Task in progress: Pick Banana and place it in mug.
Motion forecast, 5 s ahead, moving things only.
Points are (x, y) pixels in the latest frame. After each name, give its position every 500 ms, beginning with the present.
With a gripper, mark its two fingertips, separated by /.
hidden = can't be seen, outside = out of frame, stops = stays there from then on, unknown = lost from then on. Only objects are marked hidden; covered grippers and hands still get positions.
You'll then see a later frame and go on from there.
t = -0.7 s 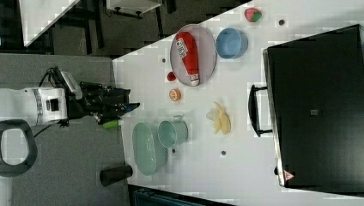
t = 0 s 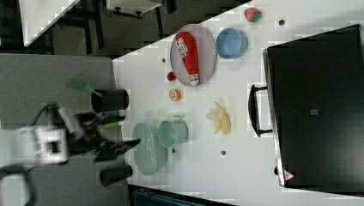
peeled yellow toy banana: (220, 118) (220, 118) (220, 118) (220, 119) (218, 119) (197, 120) (167, 121) (144, 130) (146, 133) (151, 135) (163, 133)
black robot gripper: (141, 140)/(126, 117) (178, 132)/(162, 118) (215, 124)/(199, 119) (230, 120)/(215, 119) (225, 120)/(218, 119) (204, 121)/(198, 120) (173, 121)/(168, 120) (151, 130)/(145, 129) (153, 135)/(147, 133) (155, 138)/(148, 135) (157, 139)/(147, 131)

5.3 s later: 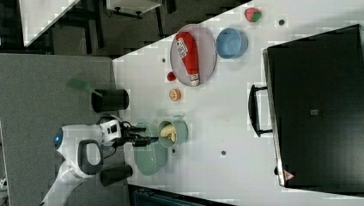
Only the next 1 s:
black robot gripper: (159, 139)/(146, 129) (154, 138)/(141, 121) (150, 138)/(136, 112)

